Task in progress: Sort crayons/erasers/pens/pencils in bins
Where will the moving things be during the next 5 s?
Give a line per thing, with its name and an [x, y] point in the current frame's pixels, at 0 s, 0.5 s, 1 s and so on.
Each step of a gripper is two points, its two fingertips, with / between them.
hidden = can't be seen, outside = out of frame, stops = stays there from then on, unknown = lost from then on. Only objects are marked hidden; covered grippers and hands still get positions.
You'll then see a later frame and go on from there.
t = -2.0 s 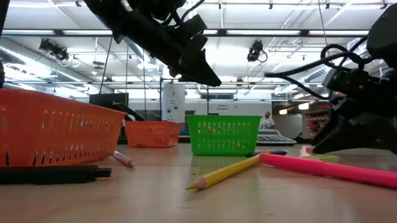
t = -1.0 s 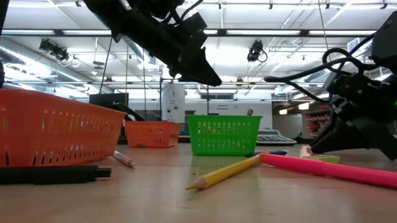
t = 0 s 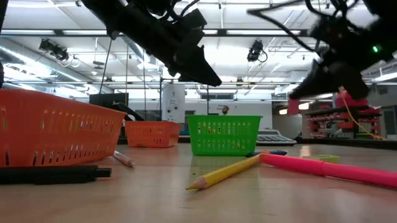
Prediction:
pink eraser: [293, 107] [249, 87] [203, 71] [159, 82] [163, 110] hidden hidden hidden hidden hidden hidden
robot's left gripper: [216, 83]/[219, 83] [196, 64]/[199, 64] [169, 80]/[170, 81] [154, 62]/[155, 63] [150, 66]/[150, 66] [149, 66]/[150, 66] [148, 65]/[149, 65] [147, 64]/[147, 64] [149, 54]/[149, 54] [151, 43]/[151, 43] [176, 34]/[176, 33]
robot's right gripper: [289, 97]/[289, 97] [253, 65]/[253, 65] [200, 60]/[200, 60] [158, 73]/[158, 73] [161, 100]/[161, 100] [160, 101]/[164, 101] [165, 84]/[171, 86] [212, 54]/[214, 62] [284, 75]/[279, 90] [387, 91]/[360, 103] outside

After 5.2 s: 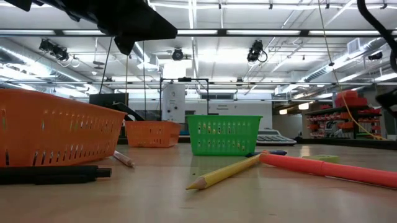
pale pink pencil: hidden hidden hidden hidden hidden hidden hidden hidden [386, 160] [354, 110] [300, 21]
robot's left gripper: [176, 34]/[177, 33] [184, 49]/[184, 48] [185, 51]/[185, 50] [186, 51]/[187, 49] [186, 50]/[186, 49] [184, 53]/[185, 52] [184, 52]/[184, 51] [187, 41]/[187, 40] [190, 37]/[191, 36] [191, 36]/[191, 34] outside
robot's right gripper: outside outside outside outside outside [371, 69]/[340, 88] outside outside outside [370, 103]/[363, 104] outside

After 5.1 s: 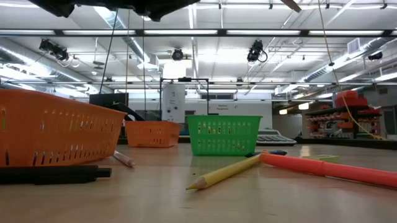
pale pink pencil: [289, 3] hidden [246, 5] [243, 7] [240, 10] [217, 24] [180, 47] [143, 69] hidden hidden hidden
robot's left gripper: outside outside outside outside outside outside [223, 9]/[224, 8] [160, 54]/[160, 53] [112, 71]/[113, 70] [76, 82]/[77, 80] [72, 83]/[73, 81]
robot's right gripper: outside outside outside outside outside outside [225, 15]/[222, 20] [232, 35]/[228, 40] [233, 38]/[229, 43] [233, 39]/[230, 44] [234, 40]/[231, 46]

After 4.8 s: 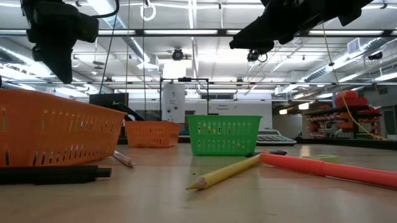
robot's left gripper: [68, 83]/[70, 81] [115, 61]/[116, 57] [167, 21]/[167, 17] [189, 14]/[189, 11] [206, 8]/[206, 4] outside outside [206, 0]/outside outside outside [204, 18]/[204, 11]
robot's right gripper: [234, 40]/[230, 45] [234, 41]/[230, 46] [242, 61]/[240, 67] [258, 59]/[256, 67] [291, 92]/[289, 99] [282, 47]/[275, 61] [305, 147]/[295, 143] [370, 75]/[347, 84] outside outside outside

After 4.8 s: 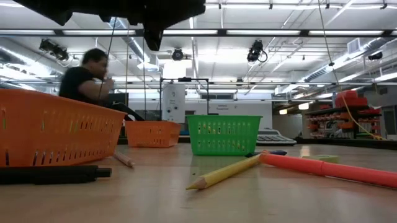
yellow pencil: hidden hidden hidden hidden [372, 14] [329, 11] [286, 7] [243, 4] [237, 8] [231, 12] [231, 13]
robot's left gripper: [204, 9]/[204, 1] [199, 39]/[201, 34] [196, 48]/[198, 45] [196, 51]/[198, 48] [196, 24]/[195, 22] outside outside outside outside outside outside
robot's right gripper: outside outside outside outside [343, 6]/[337, 8] outside outside outside outside [219, 1]/[217, 2] [219, 2]/[217, 5]

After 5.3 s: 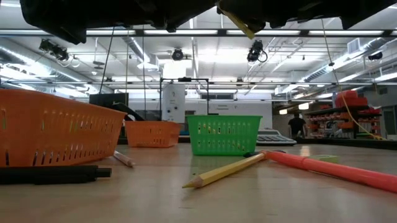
yellow pencil: [231, 16] [216, 27] [179, 48] [141, 69] [100, 74] [57, 79] [32, 79] hidden hidden hidden hidden
robot's left gripper: outside [216, 19]/[217, 17] [191, 32]/[193, 32] [143, 65]/[145, 65] [94, 76]/[95, 75] [73, 69]/[73, 67] [38, 81]/[38, 78] [35, 85]/[35, 79] [93, 53]/[93, 48] [131, 47]/[132, 43] [174, 43]/[177, 36]
robot's right gripper: [220, 6]/[218, 9] [223, 36]/[221, 38] [238, 67]/[234, 70] [246, 75]/[242, 78] [249, 71]/[245, 75] [259, 69]/[253, 74] [261, 68]/[254, 73] [261, 68]/[254, 73] [258, 69]/[252, 73] [250, 62]/[245, 68] [274, 38]/[259, 49]

